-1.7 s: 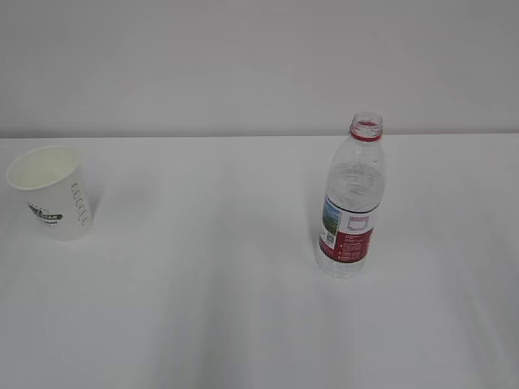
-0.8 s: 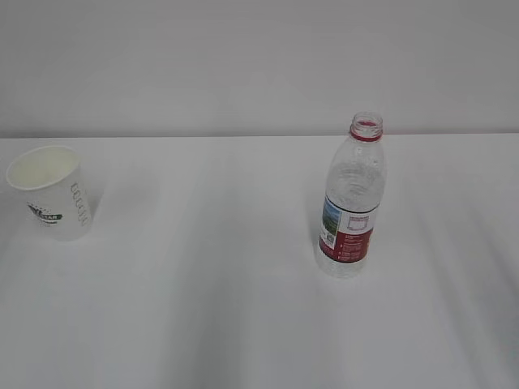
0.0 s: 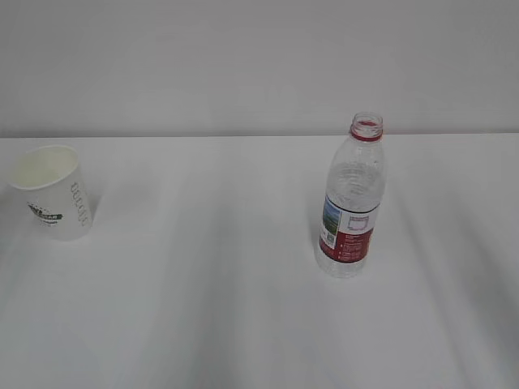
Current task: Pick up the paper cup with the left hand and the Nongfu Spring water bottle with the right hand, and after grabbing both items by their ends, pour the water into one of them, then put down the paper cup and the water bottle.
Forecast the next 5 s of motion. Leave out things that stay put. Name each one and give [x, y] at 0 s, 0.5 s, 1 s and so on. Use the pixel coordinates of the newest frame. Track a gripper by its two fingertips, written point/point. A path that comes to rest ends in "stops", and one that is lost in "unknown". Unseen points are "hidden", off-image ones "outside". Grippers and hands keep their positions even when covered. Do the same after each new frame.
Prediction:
robot's left gripper: outside outside outside outside/[4, 207] outside/[28, 281] [8, 276]/[42, 285] [12, 277]/[43, 286] [13, 277]/[44, 286] [7, 275]/[51, 288] stops
robot's right gripper: outside [506, 52]/outside [470, 96]/outside [460, 170]/[510, 159] [444, 263]/[489, 246] [433, 277]/[476, 256] [431, 279]/[473, 256] [410, 290]/[446, 257] [390, 284]/[428, 253] [389, 285]/[422, 248] [368, 267]/[401, 233]

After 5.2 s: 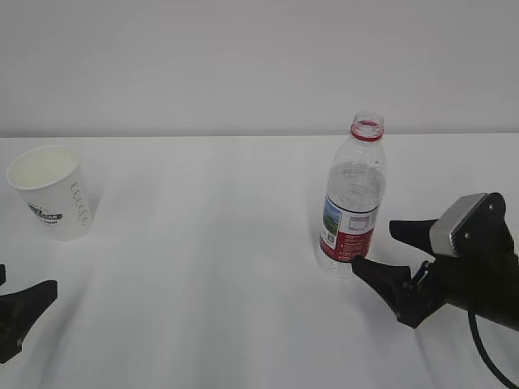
clear water bottle with red label: [351, 200] [351, 200] [352, 195] [351, 193] [351, 188] [362, 170] [386, 141] [395, 134] [404, 127] [409, 123] [409, 123]
robot's left gripper: [8, 276]/[50, 288] [8, 276]/[50, 288] [7, 276]/[49, 287] [7, 276]/[49, 287] [8, 275]/[48, 287] [3, 274]/[43, 285] outside/[39, 283] outside/[29, 271] outside/[52, 254] [21, 231]/[69, 240] [33, 221]/[79, 229]
robot's right gripper: [359, 271]/[391, 236] [345, 255]/[374, 223] [323, 240]/[348, 212] [312, 234]/[332, 211] [309, 237]/[328, 214] [317, 217]/[338, 191] [337, 193]/[361, 163] [347, 183]/[374, 151] stops

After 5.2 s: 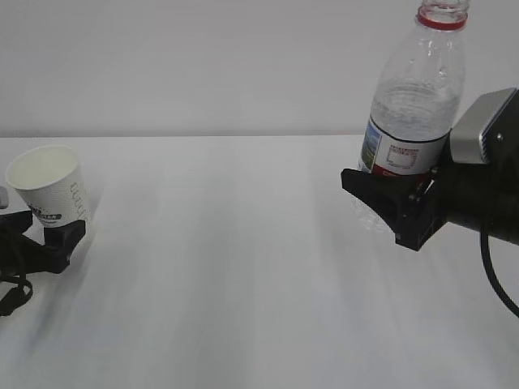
white paper cup: [54, 193] [54, 192] [55, 190] [58, 194] [58, 206] [70, 214] [84, 222] [95, 245] [132, 274] [200, 282] [277, 280]
clear water bottle with red label: [410, 122] [411, 122] [412, 120] [414, 119] [412, 125] [409, 127] [406, 129] [402, 132] [398, 137] [397, 139] [396, 141]
robot's left gripper: [34, 219]/[80, 226] [40, 211]/[84, 216] [47, 197]/[89, 202] [55, 199]/[90, 204] [55, 212]/[89, 221] [80, 220]/[109, 236] [102, 220]/[125, 246] [120, 248]/[134, 283] [154, 277]/[162, 323] [237, 269]/[245, 327] [290, 273]/[304, 337]
robot's right gripper: [348, 183]/[374, 152] [348, 182]/[375, 151] [349, 180]/[376, 150] [350, 179]/[377, 150] [353, 186]/[380, 156] [353, 185]/[381, 156] [351, 190]/[377, 159] [345, 196]/[370, 163] [342, 204]/[365, 169] stops

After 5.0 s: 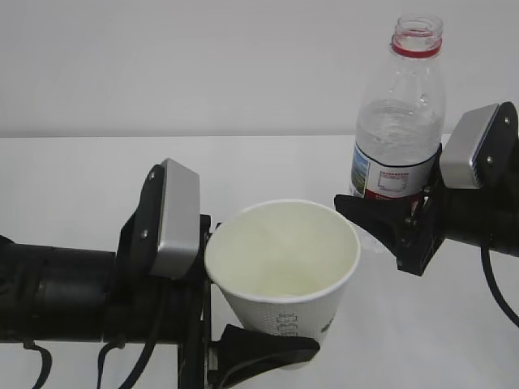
white paper cup: [283, 280] [295, 286] [304, 291] [305, 297] [306, 304] [304, 296] [302, 288] [302, 293] [302, 299] [302, 294] [301, 289]
clear water bottle with red label: [396, 141] [395, 142] [395, 143] [394, 146] [393, 136] [391, 99] [389, 62] [387, 56] [385, 57] [381, 66] [376, 75]
robot's left gripper: [293, 275]/[307, 341] [309, 292]/[326, 363] [316, 288]/[334, 360] [316, 292]/[333, 365] [317, 303]/[332, 378] [316, 296]/[333, 368] [314, 284]/[334, 352] [306, 295]/[321, 366] [308, 292]/[324, 363] [309, 291]/[325, 362] [307, 284]/[325, 352]
robot's right gripper: [342, 207]/[364, 171] [341, 209]/[363, 172] [340, 211]/[360, 173] [340, 211]/[361, 173] [339, 203]/[360, 164] [334, 161]/[357, 121] [332, 135]/[355, 94] [334, 125]/[357, 83] [334, 126]/[357, 81] stops

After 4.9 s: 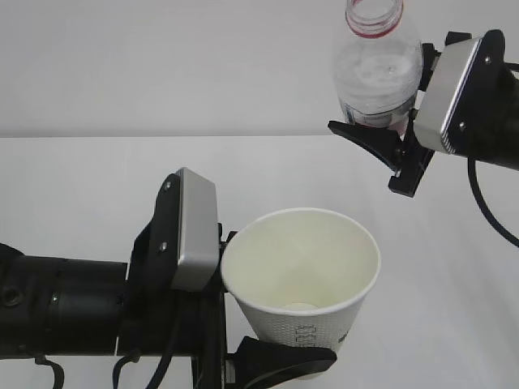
clear water bottle with red label: [377, 74] [374, 81] [370, 90] [370, 95] [371, 96] [371, 99] [370, 100] [368, 100] stops
robot's left gripper: [308, 285]/[325, 353] [307, 282]/[326, 349] [307, 282]/[326, 349] [307, 283]/[325, 351] [307, 283]/[325, 351] [307, 283]/[325, 351] [307, 283]/[325, 351] [308, 284]/[325, 352] [309, 292]/[325, 363] stops
robot's right gripper: [336, 129]/[355, 78] [337, 130]/[354, 77] [338, 130]/[353, 75] [337, 124]/[350, 68] [341, 115]/[353, 59] [345, 108]/[356, 52] [342, 100]/[354, 43] [342, 99]/[354, 42] [342, 99]/[354, 42] [340, 96]/[350, 39] [339, 95]/[348, 38]

